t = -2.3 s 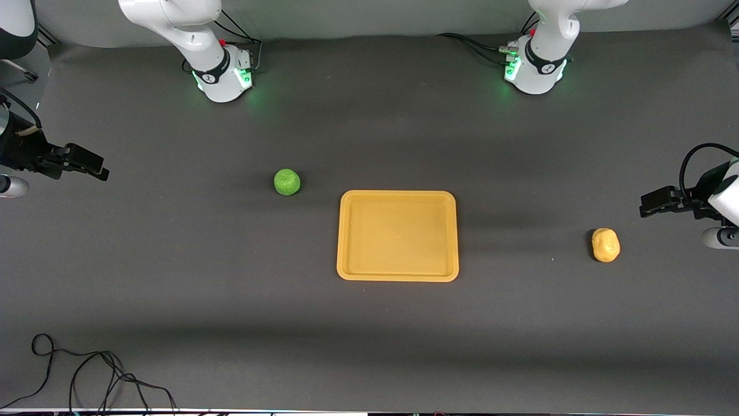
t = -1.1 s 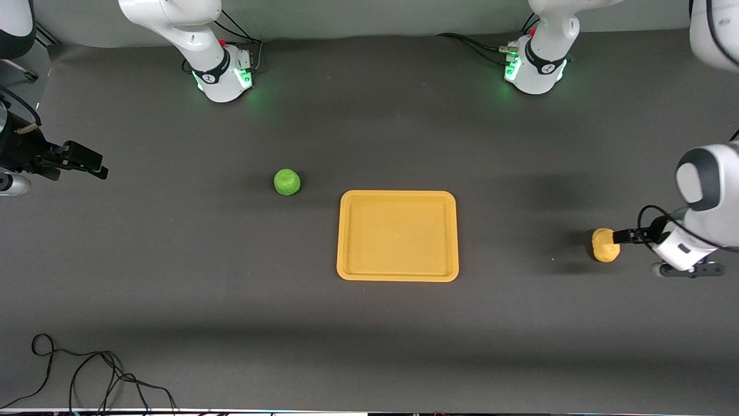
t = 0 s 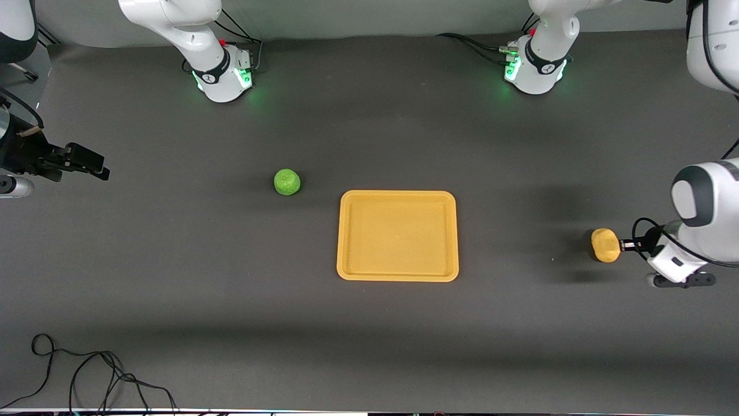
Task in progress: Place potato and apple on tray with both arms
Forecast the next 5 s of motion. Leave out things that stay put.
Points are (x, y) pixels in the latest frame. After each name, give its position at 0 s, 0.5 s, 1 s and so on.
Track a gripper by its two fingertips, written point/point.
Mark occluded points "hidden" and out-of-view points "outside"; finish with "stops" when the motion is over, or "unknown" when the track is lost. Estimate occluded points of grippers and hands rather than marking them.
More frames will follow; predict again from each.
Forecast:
yellow potato: (605, 245) (605, 245) (606, 245) (597, 249) hidden hidden hidden hidden hidden (440, 239) (440, 239)
robot's left gripper: (623, 246)/(627, 246) (606, 245)/(622, 245) (595, 245)/(620, 244) (592, 250)/(614, 245) (493, 249)/(514, 244) (441, 238)/(461, 236) (432, 238)/(452, 235) (427, 240)/(456, 236) (481, 246)/(516, 235) (606, 227)/(649, 222) (645, 201)/(693, 197)
robot's right gripper: (62, 177)/(106, 176) (63, 177)/(107, 176) (64, 177)/(107, 176) (65, 177)/(109, 176) (71, 176)/(114, 174) (135, 161)/(177, 161) (205, 133)/(246, 133) (230, 110)/(268, 108) (245, 136)/(279, 135) (263, 164)/(294, 164) (269, 174)/(298, 175)

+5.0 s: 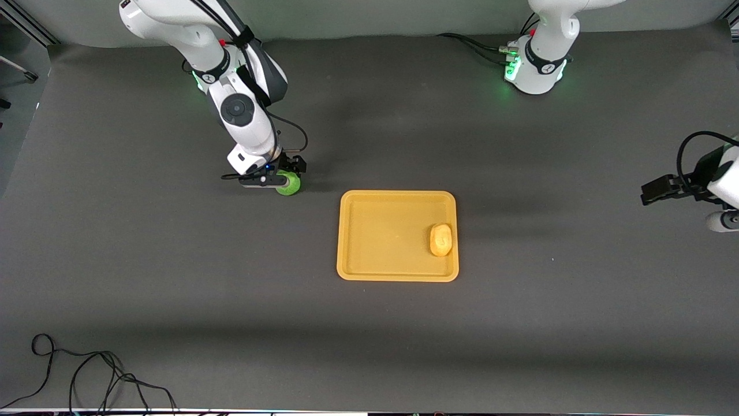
green apple: (286, 181) (286, 182) (284, 187) (321, 185) (358, 183) (378, 198) (388, 222) (395, 236) stops
robot's right gripper: (269, 174)/(298, 174) (271, 179)/(297, 180) (272, 184)/(293, 185) (256, 164)/(283, 165) (328, 173)/(357, 176) (389, 199)/(414, 203) (387, 221)/(410, 225) (383, 231)/(406, 236) (382, 228)/(413, 234) (332, 190)/(373, 198) (209, 171)/(254, 174)

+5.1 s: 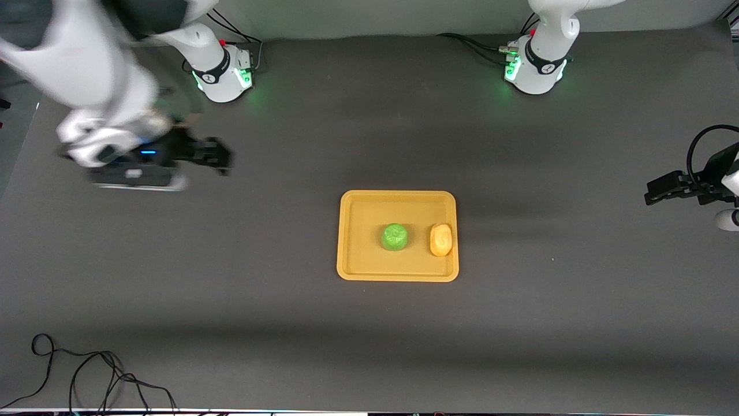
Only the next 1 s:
robot's right gripper: (174, 169)/(220, 171) (79, 170)/(123, 170) (66, 172)/(110, 172)

